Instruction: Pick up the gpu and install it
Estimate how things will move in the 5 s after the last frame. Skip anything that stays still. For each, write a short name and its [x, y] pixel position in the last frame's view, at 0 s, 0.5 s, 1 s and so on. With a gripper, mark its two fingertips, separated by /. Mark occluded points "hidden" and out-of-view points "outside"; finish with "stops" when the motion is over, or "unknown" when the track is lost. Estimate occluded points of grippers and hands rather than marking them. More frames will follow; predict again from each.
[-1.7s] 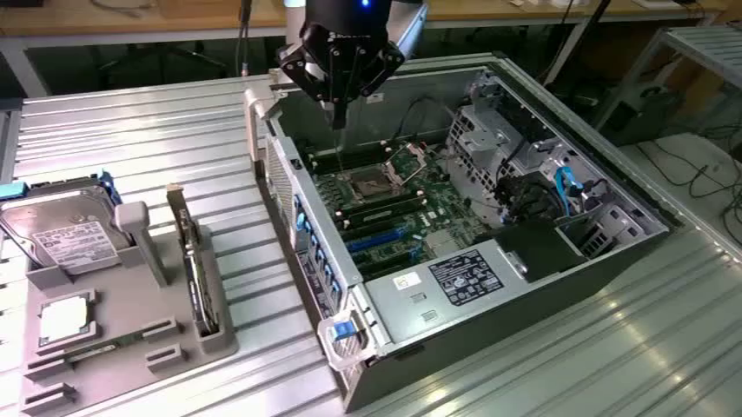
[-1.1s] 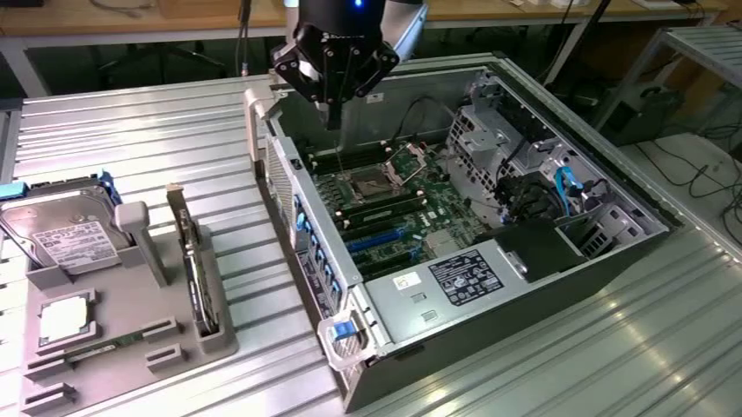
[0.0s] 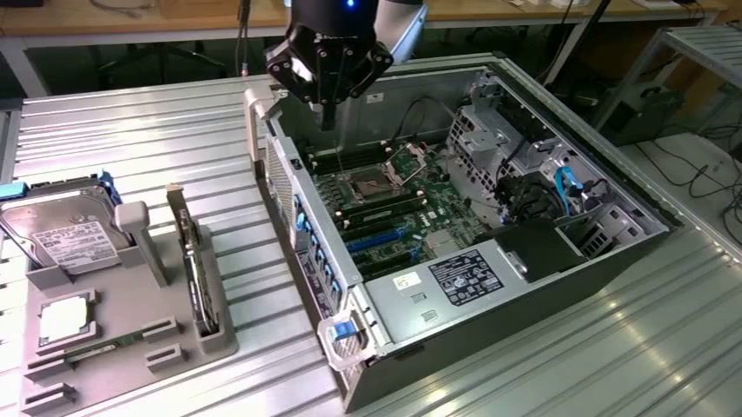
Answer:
gripper: [326, 126]/[326, 126] [325, 126]/[324, 126] [322, 127]/[321, 127] [319, 127]/[319, 127] [317, 128]/[317, 128] [315, 128]/[314, 128] [312, 128]/[311, 129] [310, 129]/[310, 129] [308, 129]/[307, 129] stops

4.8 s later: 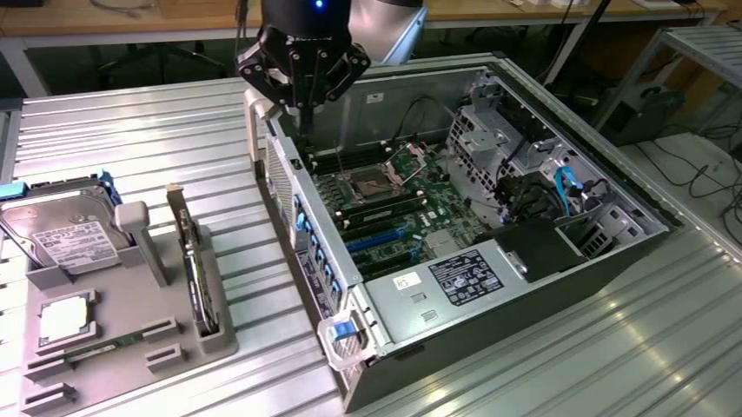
gripper: [305, 130]/[304, 130] [303, 130]/[302, 130] [301, 130]/[301, 130] [299, 131]/[298, 131] [297, 131]/[296, 131] [295, 131]/[294, 131] [293, 132]/[292, 132] [291, 132]/[291, 132] stops

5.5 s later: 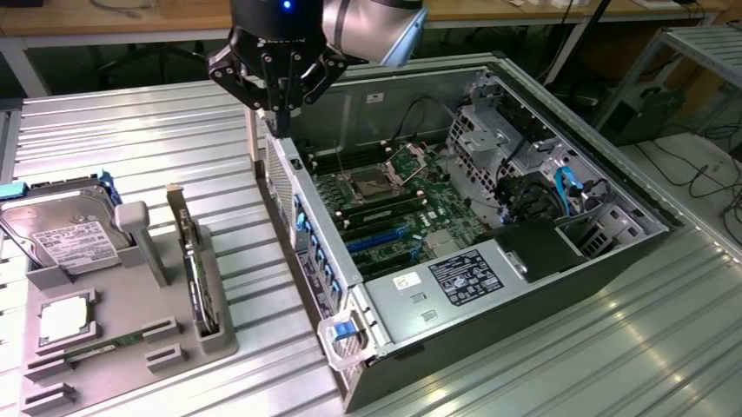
gripper: [283, 133]/[282, 133] [280, 134]/[280, 134] [276, 135]/[275, 135] [271, 136]/[270, 136] [265, 138]/[264, 138] [261, 138]/[260, 139] [256, 139]/[256, 139] [251, 140]/[251, 140] [248, 141]/[247, 141] [245, 142]/[244, 142] [241, 143]/[241, 143]

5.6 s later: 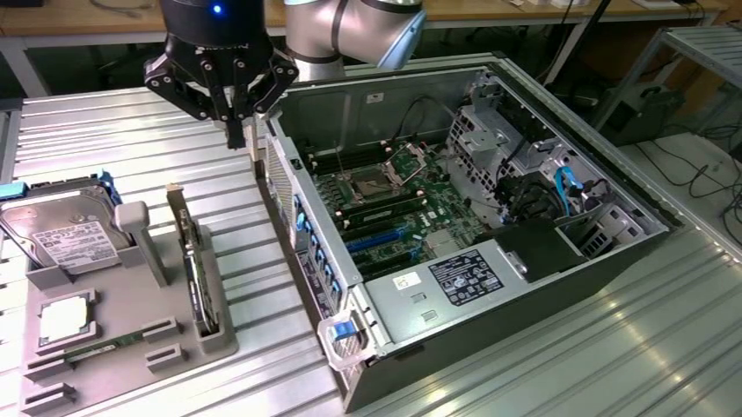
gripper: [237, 143]/[237, 143] [234, 144]/[233, 144] [230, 145]/[229, 145] [226, 146]/[225, 146] [222, 147]/[222, 147] [218, 148]/[217, 148] [214, 149]/[213, 149] [210, 150]/[209, 150] [206, 151]/[206, 151] [203, 154]/[202, 154] [200, 156]/[200, 157]

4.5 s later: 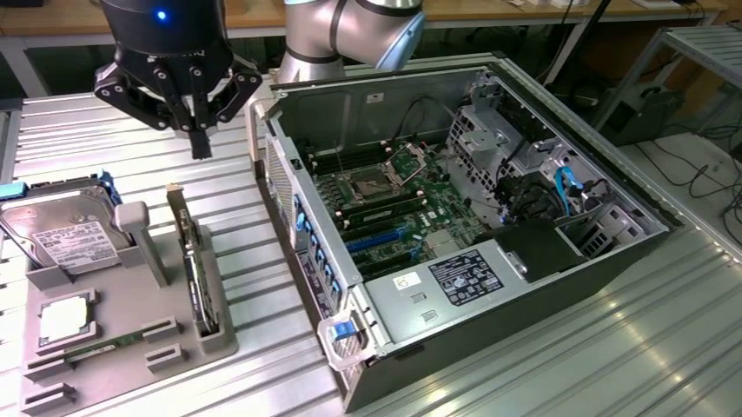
gripper: [203, 154]/[202, 154] [200, 156]/[200, 157] [199, 158]/[198, 158] [197, 161]/[197, 161] [196, 162]/[196, 162] [195, 164]/[194, 164] [194, 165]/[194, 165] [193, 168]/[192, 168] [182, 172]/[181, 172] [171, 177]/[170, 178] [162, 181]/[162, 181]

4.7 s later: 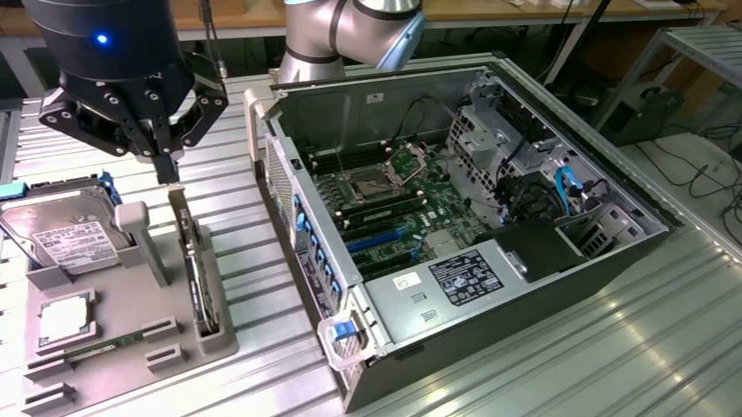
gripper: [168, 179]/[167, 179] [159, 183]/[158, 183] [152, 186]/[152, 186] [152, 186]/[151, 186] [152, 186]/[151, 186] [152, 186]/[151, 186] [167, 183]/[136, 188] [180, 179]/[120, 189] [187, 178]/[112, 190] [188, 181]/[114, 193] [189, 184]/[115, 197]

